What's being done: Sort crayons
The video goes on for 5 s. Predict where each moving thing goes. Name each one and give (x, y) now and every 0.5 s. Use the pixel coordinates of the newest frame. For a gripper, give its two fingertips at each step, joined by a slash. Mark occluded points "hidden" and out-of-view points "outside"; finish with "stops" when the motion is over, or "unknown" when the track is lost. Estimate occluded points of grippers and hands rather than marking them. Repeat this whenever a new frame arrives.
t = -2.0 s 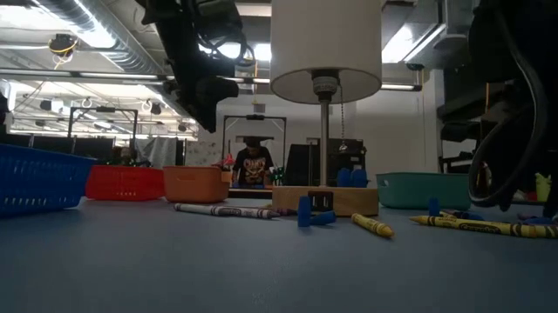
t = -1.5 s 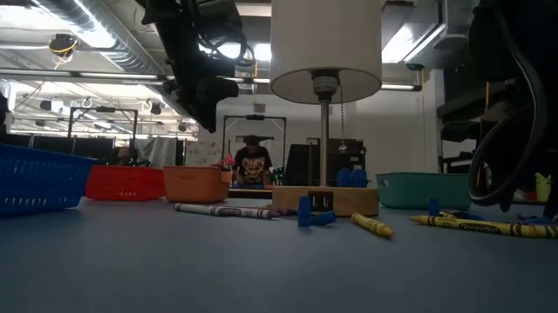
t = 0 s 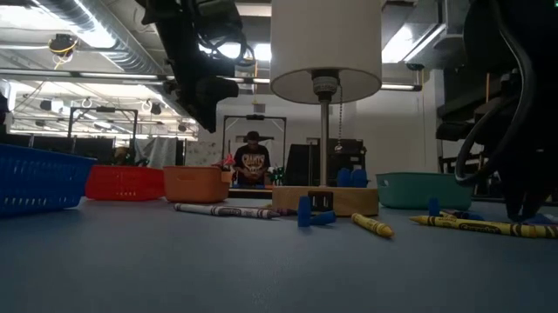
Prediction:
purple crayon: (534, 218) (520, 208) (494, 184) (461, 157) (393, 117) (298, 15) hidden hidden hidden hidden hidden
robot's left gripper: (209, 129)/(213, 130) (213, 127)/(217, 129) (220, 122)/(223, 124) (210, 114)/(210, 114) (208, 34)/(205, 22) (208, 5)/outside outside outside outside outside outside
robot's right gripper: (521, 225)/(515, 223) (508, 213)/(502, 211) (469, 171)/(464, 170) (451, 154)/(446, 153) (378, 106)/(374, 105) outside outside outside outside stops

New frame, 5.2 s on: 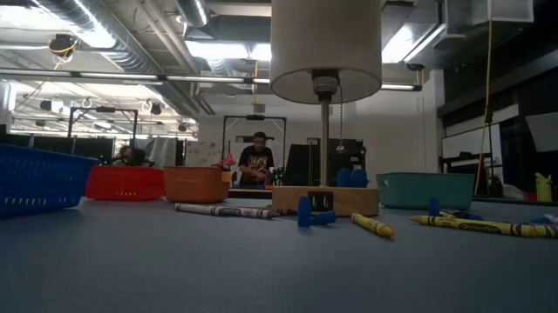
yellow crayon: (471, 225) (471, 225) (471, 225) (471, 225) (471, 225) (471, 225) (471, 225) (470, 225) (467, 225) (456, 213) (434, 186)
robot's left gripper: outside outside (220, 102)/(221, 102) (201, 127)/(202, 127) (198, 130)/(200, 132) (197, 130)/(202, 132) (197, 131)/(202, 133) (198, 131)/(202, 132) (199, 130)/(204, 132) (203, 131)/(206, 133) (200, 124)/(202, 123)
robot's right gripper: outside outside (444, 130)/(420, 131) (455, 138)/(431, 138) (458, 142)/(435, 143) (461, 192)/(445, 191) (457, 212)/(446, 210) (451, 228)/(442, 225) (449, 242)/(444, 239) (446, 239)/(445, 238) (419, 195)/(418, 195)

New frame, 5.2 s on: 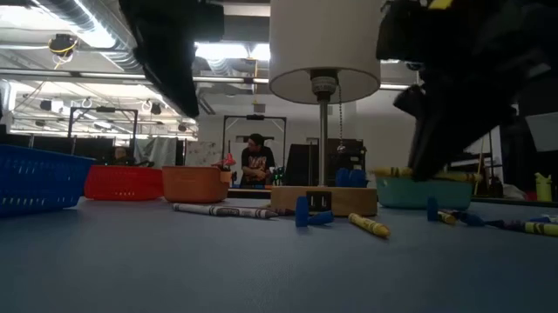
yellow crayon: (425, 175) (358, 99) (304, 18) (284, 2) (284, 4) (284, 4) (284, 4) (285, 5) (269, 24) (177, 83) (100, 88)
robot's left gripper: (193, 117)/(195, 116) (210, 65)/(209, 57) (228, 19)/(225, 6) outside outside outside outside outside (248, 2)/(248, 0) (174, 74)/(173, 73) (82, 70)/(81, 68)
robot's right gripper: (409, 181)/(408, 180) (337, 104)/(336, 105) outside outside outside outside outside outside (283, 32)/(283, 38) (398, 152)/(383, 148) (420, 166)/(404, 160)

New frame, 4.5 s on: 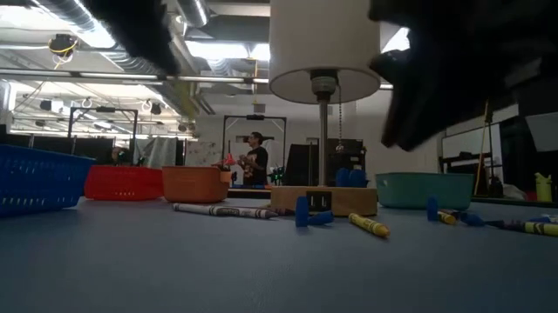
yellow crayon: (177, 83) (100, 88) (23, 94) hidden hidden hidden hidden hidden hidden hidden hidden
yellow crayon: (369, 225) (369, 225) (369, 225) (369, 225) (369, 225) (369, 225) (371, 226) (377, 227) (378, 227) (325, 177) (264, 112)
robot's left gripper: (174, 74)/(173, 73) (82, 70)/(81, 68) (23, 76)/(23, 75) (28, 78)/(29, 74) (52, 80)/(54, 76) (57, 80)/(60, 76) (58, 80)/(61, 76) (60, 79)/(63, 75) (63, 77)/(66, 72) (139, 42)/(140, 29) (172, 65)/(171, 54)
robot's right gripper: (398, 152)/(383, 148) (420, 166)/(404, 160) (414, 162)/(399, 158) (393, 146)/(376, 142) (398, 134)/(370, 126) (386, 139)/(359, 131) (381, 214)/(353, 202) (381, 239)/(358, 229) (374, 236)/(371, 235) (330, 195)/(327, 194) (256, 99)/(255, 99)

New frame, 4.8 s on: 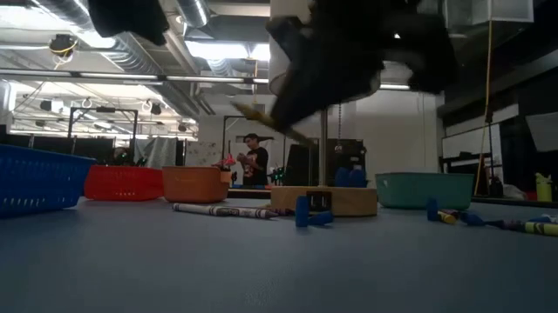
yellow crayon: (273, 124) (250, 93) (232, 69) (233, 70) (231, 68) (230, 65) (228, 63) (228, 63) (228, 63) (180, 67) (133, 71)
robot's left gripper: (164, 46)/(164, 32) (171, 89)/(170, 80) (203, 58)/(201, 45) (211, 51)/(209, 38) (213, 52)/(212, 39) (209, 54)/(208, 47) (209, 52)/(208, 50) (209, 51)/(209, 50) (209, 51)/(209, 50) (187, 60)/(187, 59) (110, 50)/(109, 48)
robot's right gripper: (273, 127)/(271, 126) (235, 76)/(234, 76) (231, 72)/(231, 72) (231, 72)/(231, 72) (223, 61)/(224, 61) (223, 60)/(223, 61) (224, 61)/(224, 62) (224, 61)/(224, 62) (224, 61)/(224, 62) (245, 86)/(244, 87) (340, 152)/(329, 151)

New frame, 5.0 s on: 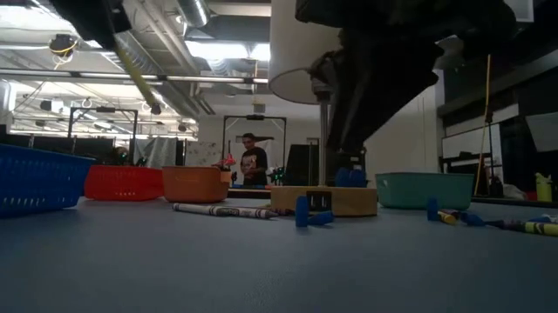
robot's left gripper: (110, 50)/(109, 48) (0, 75)/outside (4, 79)/(4, 77) (30, 83)/(31, 80) (32, 82)/(33, 78) (45, 82)/(46, 79) (46, 82)/(48, 78) (46, 82)/(48, 78) (47, 81)/(49, 77) (93, 73)/(96, 67) (133, 55)/(136, 48)
robot's right gripper: (340, 152)/(329, 151) (409, 176)/(394, 173) (513, 222)/(489, 213) (530, 202)/(507, 192) outside/(551, 176) outside outside outside outside outside outside

